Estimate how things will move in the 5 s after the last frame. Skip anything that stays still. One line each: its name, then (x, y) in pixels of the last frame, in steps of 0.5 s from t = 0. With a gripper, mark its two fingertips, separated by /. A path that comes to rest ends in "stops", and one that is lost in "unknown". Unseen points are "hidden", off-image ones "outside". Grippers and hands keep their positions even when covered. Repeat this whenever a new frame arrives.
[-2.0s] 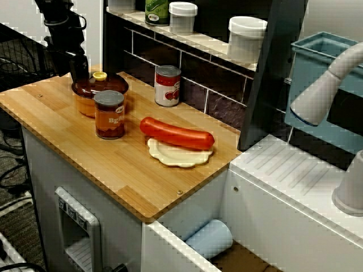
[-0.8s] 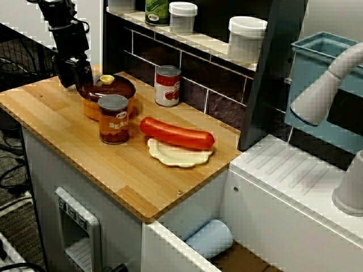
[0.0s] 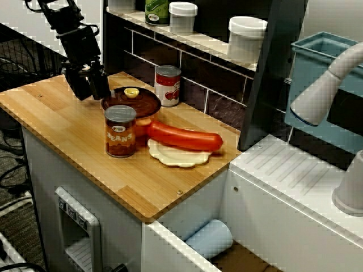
red toy sausage: (184, 137) (192, 139) stops
black robot gripper: (103, 97)/(85, 98) (103, 96)/(85, 97) (100, 82)/(82, 82) (111, 85)/(93, 79) (126, 92)/(107, 82) (138, 95)/(118, 84) (136, 97)/(115, 85) (110, 89)/(94, 78) (92, 98)/(80, 84) (85, 116)/(76, 101) (82, 131)/(74, 114)

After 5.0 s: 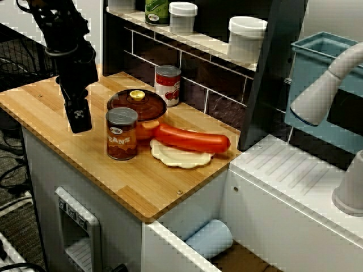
can of beans: (122, 133) (123, 133) (126, 134) (140, 142) (151, 151) (156, 154) (156, 155) (156, 155) (156, 155) (161, 156) (170, 158)
black robot gripper: (82, 131)/(74, 114) (89, 143)/(83, 126) (107, 150)/(101, 133) (125, 160)/(119, 143) (134, 168)/(128, 150) (136, 171)/(129, 153) (132, 168)/(126, 151) (127, 163)/(121, 146) (127, 170)/(121, 153) (135, 178)/(129, 159) (148, 180)/(140, 162)

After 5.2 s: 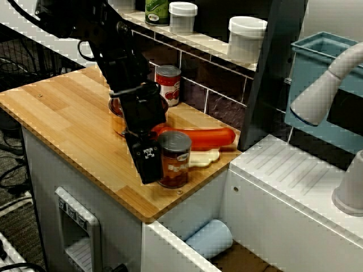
can of beans: (174, 159) (175, 160) (175, 160) (182, 161) (191, 163) (196, 164) (199, 164) (205, 164) (285, 266) (278, 266) (274, 267)
light blue cup: (208, 241) (208, 241) (208, 241) (208, 241) (208, 241) (208, 241) (208, 241) (208, 241) (219, 245) (216, 243) (214, 241)
black robot gripper: (153, 181)/(145, 163) (156, 191)/(147, 172) (156, 186)/(147, 168) (164, 179)/(154, 162) (174, 179)/(163, 163) (178, 190)/(167, 173) (181, 192)/(171, 177) (183, 183)/(174, 169) (187, 186)/(179, 173) (181, 169)/(174, 155) (178, 152)/(172, 139)

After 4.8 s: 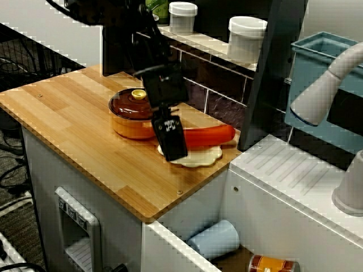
red toy sausage: (197, 137) (197, 137) (197, 137) (197, 137) (197, 137) (197, 137) (197, 137) (197, 137) (197, 137) (193, 138) (180, 110)
black robot gripper: (178, 158)/(171, 145) (180, 143)/(174, 129) (185, 137)/(179, 124) (193, 140)/(185, 126) (195, 139)/(188, 125) (197, 126)/(189, 113) (197, 136)/(189, 122) (198, 143)/(191, 129) (196, 145)/(192, 132) (193, 145)/(189, 133) (180, 117)/(175, 105)

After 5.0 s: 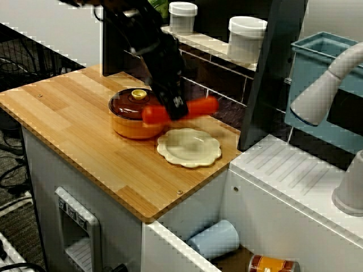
red toy sausage: (180, 110) (148, 95) (115, 79) (88, 78) (77, 88) (73, 90) (69, 95) stops
black robot gripper: (180, 117)/(175, 105) (147, 100)/(143, 90) (114, 84)/(110, 74) (87, 82)/(83, 73) (79, 94)/(74, 84) (75, 95)/(69, 86) (80, 95)/(67, 86) (92, 91)/(78, 81) (110, 81)/(95, 74) (132, 92)/(118, 82) (142, 99)/(129, 88)

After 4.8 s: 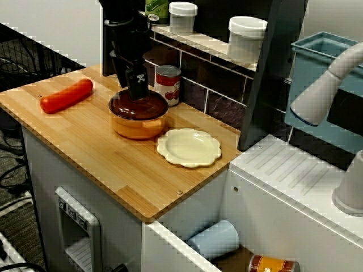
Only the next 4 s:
glass lid with yellow knob: (138, 104) (138, 104) (138, 104) (138, 104) (138, 104) (136, 104) (133, 105) (119, 93) (93, 89)
black robot gripper: (140, 98)/(126, 86) (145, 101)/(132, 89) (146, 100)/(132, 88) (146, 100)/(134, 89) (145, 101)/(135, 91) (142, 101)/(133, 92) (138, 100)/(129, 92) (124, 89)/(115, 81) (97, 83)/(88, 76)

